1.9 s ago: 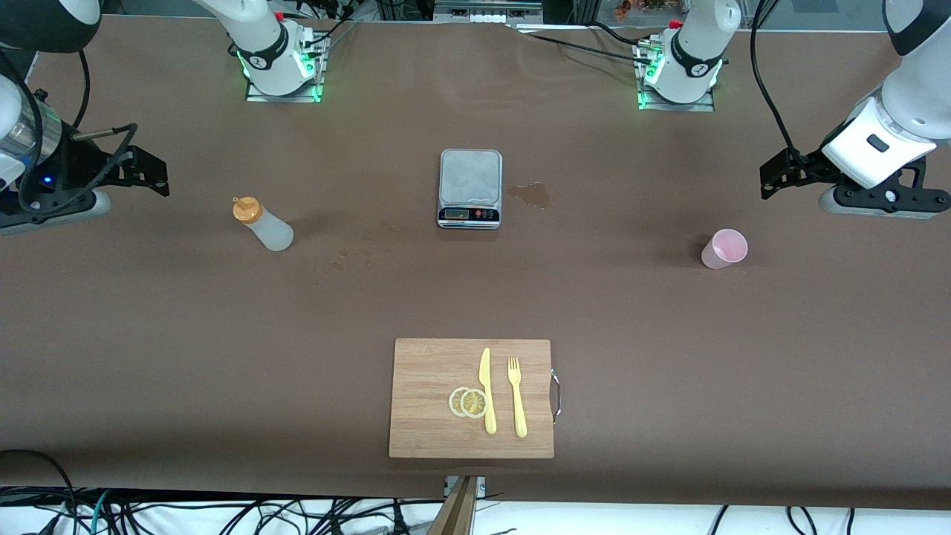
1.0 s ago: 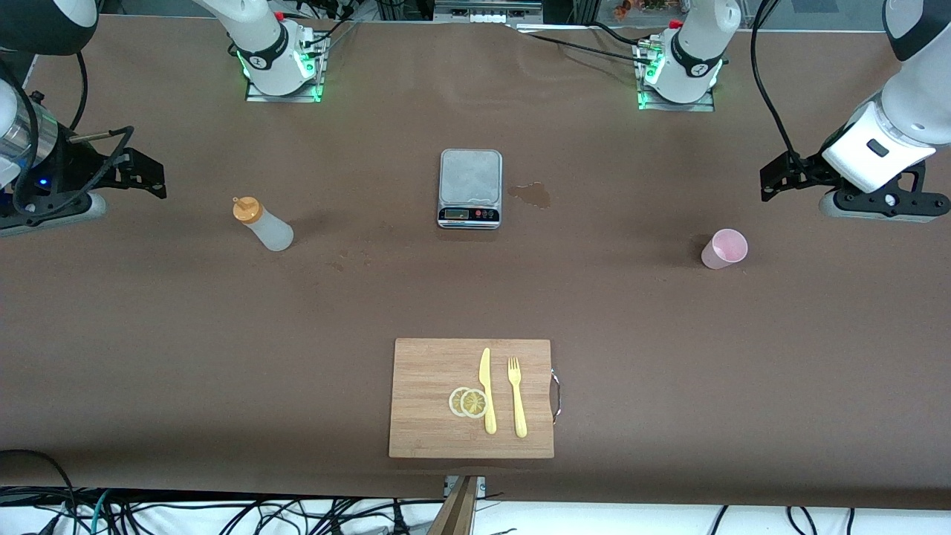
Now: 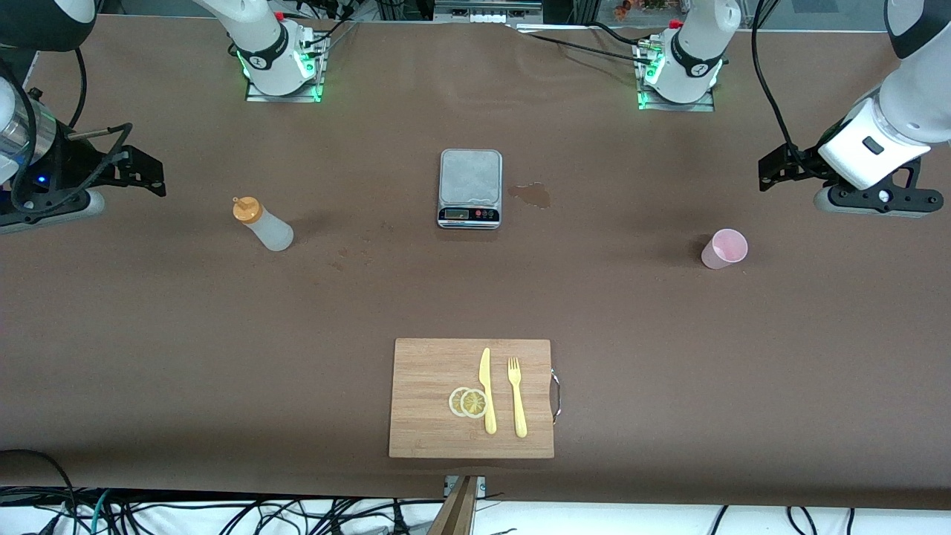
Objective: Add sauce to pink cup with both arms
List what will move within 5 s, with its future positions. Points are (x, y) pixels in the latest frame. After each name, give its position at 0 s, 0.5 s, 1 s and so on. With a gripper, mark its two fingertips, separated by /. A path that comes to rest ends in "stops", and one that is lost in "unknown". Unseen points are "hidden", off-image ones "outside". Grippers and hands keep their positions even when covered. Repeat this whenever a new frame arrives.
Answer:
pink cup: (724, 248) (724, 248) (724, 248) (724, 248) (724, 248) (722, 246) (706, 238) (633, 221) hidden hidden hidden
robot's left gripper: (763, 185)/(821, 189) (761, 188)/(817, 192) (776, 201)/(825, 207) (747, 245)/(788, 251) (730, 245)/(762, 251) (738, 247)/(740, 247) (729, 240)/(730, 241) (629, 217)/(631, 217) (528, 193)/(530, 193) (495, 172)/(496, 172) (488, 167)/(496, 167)
robot's right gripper: (98, 204)/(160, 192) (101, 200)/(162, 188) (101, 200)/(163, 188) (102, 200)/(164, 188) (103, 201)/(164, 189) (104, 201)/(165, 189) (104, 201)/(165, 189) (104, 201)/(164, 189) (105, 202)/(166, 189) (99, 203)/(155, 183) (122, 215)/(160, 182)

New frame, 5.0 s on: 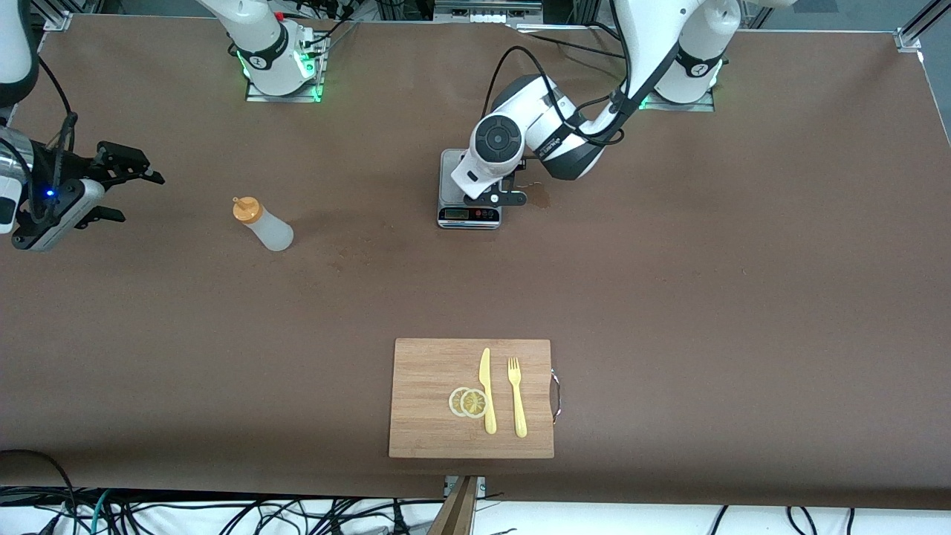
sauce bottle with orange cap: (264, 224) (264, 224) (264, 224) (264, 224) (264, 224) (264, 224) (265, 226) (269, 227) (274, 227) (278, 230) (285, 237)
robot's left gripper: (487, 167)/(497, 167) (486, 164)/(526, 162) (567, 185)/(616, 185) (692, 213)/(745, 213) (726, 188)/(782, 188) (723, 172)/(779, 174) (715, 168)/(772, 172) stops
robot's right gripper: (124, 216)/(160, 181) (156, 222)/(170, 177) (181, 238)/(181, 192) (216, 236)/(209, 195) (238, 231)/(229, 196) (244, 243)/(239, 206) (264, 247)/(258, 211) (278, 249)/(272, 213) (291, 245)/(284, 209) (297, 233)/(292, 213) (302, 240)/(299, 228)

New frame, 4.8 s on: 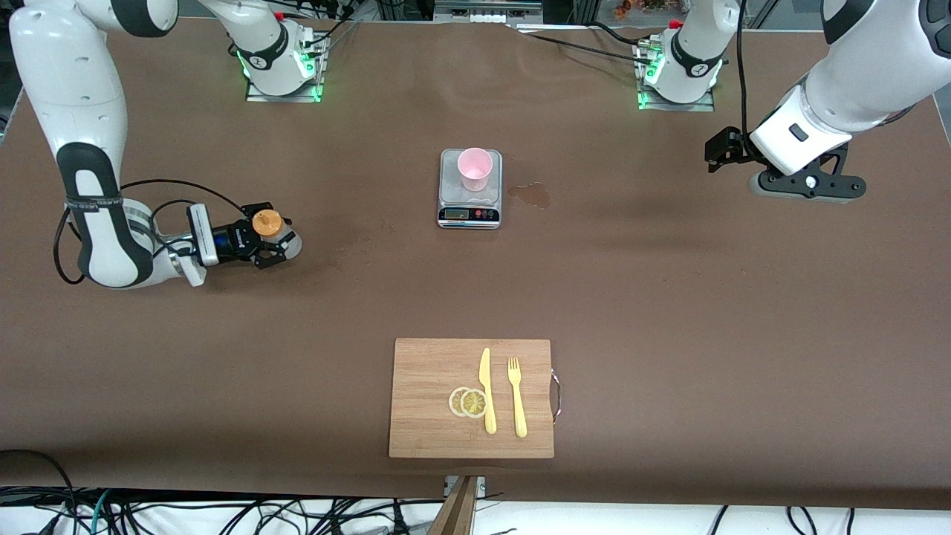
sauce bottle with orange cap: (278, 235) (297, 239) (343, 228) (373, 208) (389, 184) (396, 169) (401, 159) (405, 153) (408, 150) stops
robot's right gripper: (299, 233)/(296, 220) (321, 241)/(319, 232) (367, 233)/(366, 224) (384, 210)/(383, 200) (399, 191)/(399, 182) (407, 178)/(407, 169) (411, 166)/(411, 157) stops

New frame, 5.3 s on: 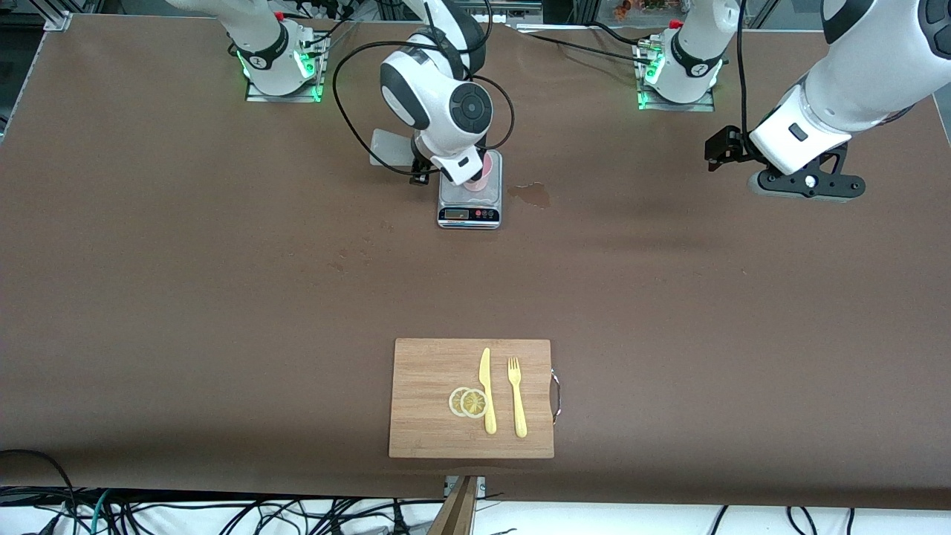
sauce bottle with orange cap: (413, 155) (392, 167) (331, 192) (269, 217) (229, 241) (248, 260) (271, 264) (285, 268) stops
robot's right gripper: (413, 165)/(414, 156) (405, 172)/(407, 162) (354, 198)/(353, 188) (276, 223)/(273, 213) (253, 240)/(250, 231) (271, 253)/(269, 246) (292, 257)/(291, 250) (306, 264)/(304, 254) (291, 287)/(287, 251) (243, 283)/(235, 246) (166, 273)/(159, 227)

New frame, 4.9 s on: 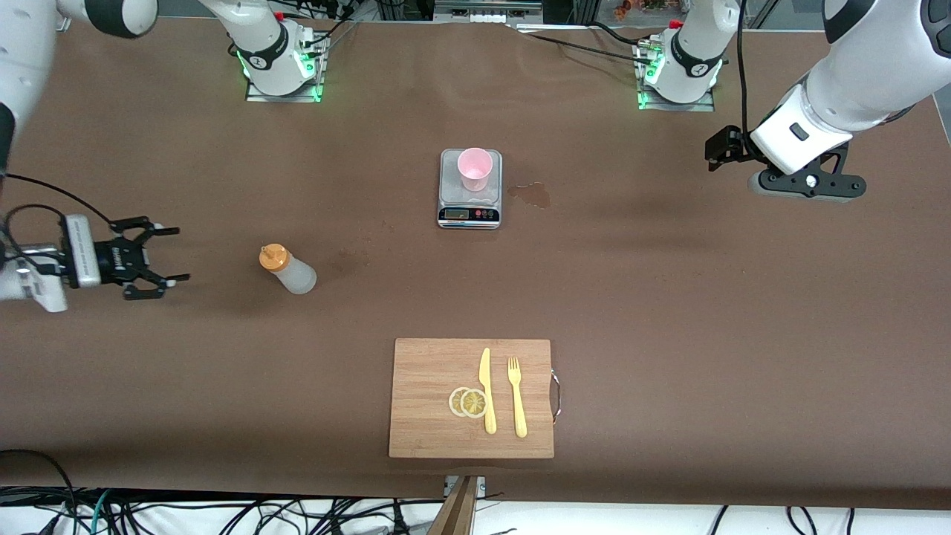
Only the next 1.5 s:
robot's right gripper: (188, 275)/(178, 232) (124, 253)/(129, 201) (105, 208)/(139, 163) (95, 172)/(152, 152)

